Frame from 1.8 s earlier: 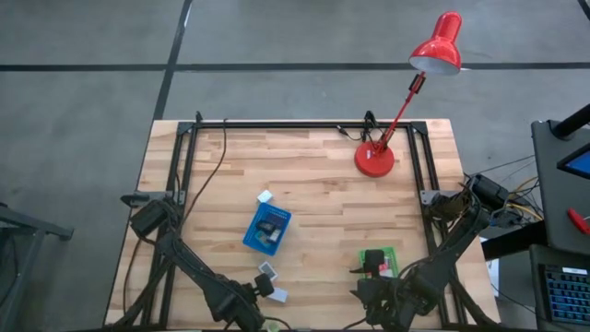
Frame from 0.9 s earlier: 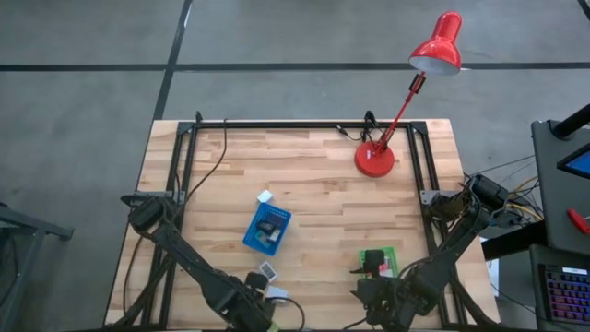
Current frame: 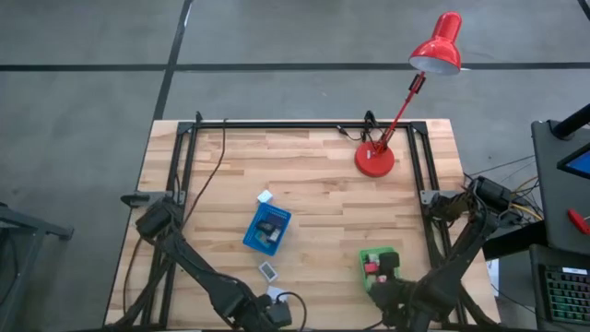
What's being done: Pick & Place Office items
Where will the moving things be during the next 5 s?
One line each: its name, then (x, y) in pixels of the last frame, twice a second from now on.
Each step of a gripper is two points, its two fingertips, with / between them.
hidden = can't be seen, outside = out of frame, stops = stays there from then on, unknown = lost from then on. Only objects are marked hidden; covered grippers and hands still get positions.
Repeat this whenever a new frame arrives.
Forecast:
robot's left gripper: outside (273, 328)/outside (268, 323)/outside (272, 317)/outside (272, 318)/outside (277, 320)/outside (269, 318)/outside (272, 314)/outside stops

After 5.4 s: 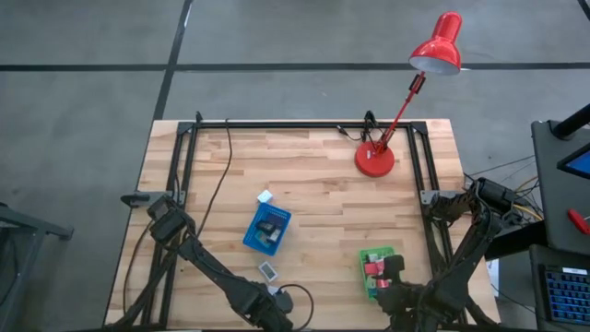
small green and white box: hidden hidden hidden hidden hidden (326, 286) (347, 269) (357, 259) (374, 261) (378, 265) (377, 266)
robot's left gripper: (271, 312)/outside (272, 322)/(274, 330) (269, 315)/(271, 323) (274, 311)/(275, 320) (293, 293)/(294, 302) (328, 282)/(328, 292) (349, 264)/(348, 273) (360, 259)/(358, 268) (377, 261)/(374, 269) (380, 264)/(378, 272) (379, 265)/(376, 272)
robot's right gripper: (374, 295)/(373, 278) (374, 295)/(373, 278) (374, 294)/(373, 278) (372, 293)/(371, 277) (366, 290)/(367, 275) (362, 282)/(366, 266) (365, 275)/(370, 261) (369, 270)/(375, 255) (373, 269)/(379, 253) stops

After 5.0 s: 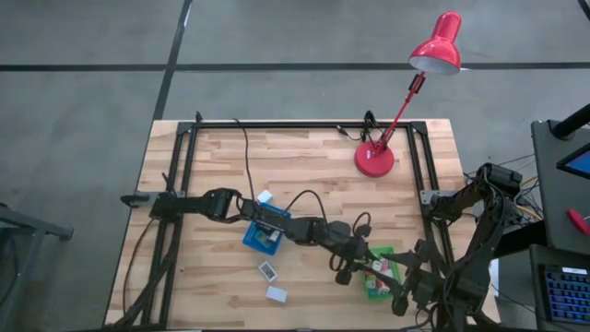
robot's left gripper: (379, 265)/(376, 272) (377, 263)/(374, 273) (378, 262)/(373, 276) (367, 257)/(360, 271) (336, 241)/(331, 255) (290, 211)/(291, 227) (264, 204)/(265, 219) (260, 199)/(263, 214) (260, 197)/(263, 212) (261, 196)/(264, 210) (256, 185)/(262, 199)
robot's right gripper: (374, 271)/(381, 255) (374, 271)/(381, 255) (374, 271)/(381, 255) (374, 271)/(381, 255) (371, 270)/(377, 255) (356, 260)/(360, 246) (328, 270)/(328, 254) (338, 247)/(337, 231) (343, 231)/(342, 216) (340, 216)/(342, 202) (339, 211)/(340, 198)

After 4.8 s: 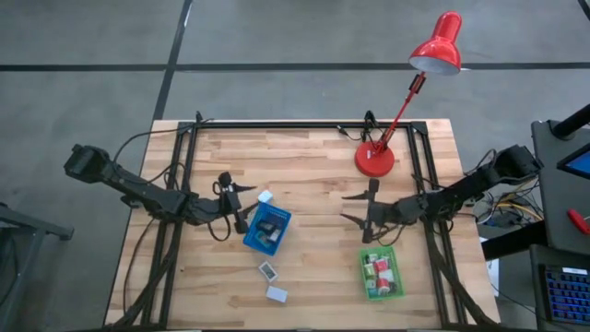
robot's left gripper: (258, 188)/(262, 202) (260, 190)/(265, 204) (258, 194)/(261, 208) (259, 194)/(262, 209) (259, 194)/(261, 209) (262, 214)/(260, 229) (259, 241)/(252, 255) (266, 259)/(256, 271) (269, 264)/(259, 274) (271, 265)/(261, 276) (273, 277)/(261, 286)
robot's right gripper: (339, 212)/(341, 198) (338, 210)/(339, 198) (339, 214)/(338, 202) (338, 214)/(338, 201) (337, 218)/(336, 206) (335, 219)/(334, 206) (336, 219)/(335, 207) (337, 222)/(336, 210) (338, 225)/(337, 213) stops

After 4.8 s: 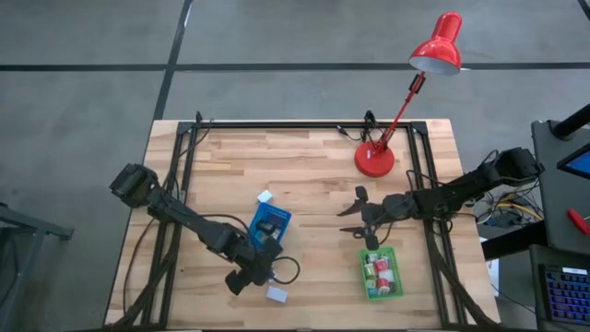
white box with dark label: (268, 271) hidden hidden hidden hidden hidden hidden hidden hidden hidden (267, 252)
robot's left gripper: (273, 269)/(262, 279) (276, 272)/(263, 284) (279, 274)/(264, 287) (282, 270)/(269, 285) (277, 268)/(264, 281) (275, 269)/(264, 280) (271, 272)/(265, 278) (269, 277)/(263, 283) (267, 275)/(262, 282) (269, 269)/(264, 276) (270, 249)/(267, 257)

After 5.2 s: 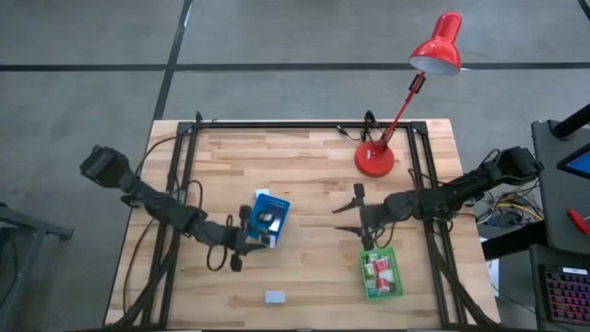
white box with dark label: (266, 241) (272, 220) (269, 216) (266, 219) (264, 222) (264, 225) (264, 226) stops
robot's left gripper: (270, 238)/(268, 246) (275, 217)/(274, 225) (272, 213)/(271, 221) (268, 219)/(267, 227) (266, 221)/(265, 229) (265, 223)/(264, 230) (266, 222)/(264, 234) (271, 222)/(269, 234) (273, 230)/(269, 242) (272, 253)/(266, 266) (275, 261)/(270, 274)
robot's right gripper: (334, 227)/(332, 214) (337, 219)/(336, 206) stops

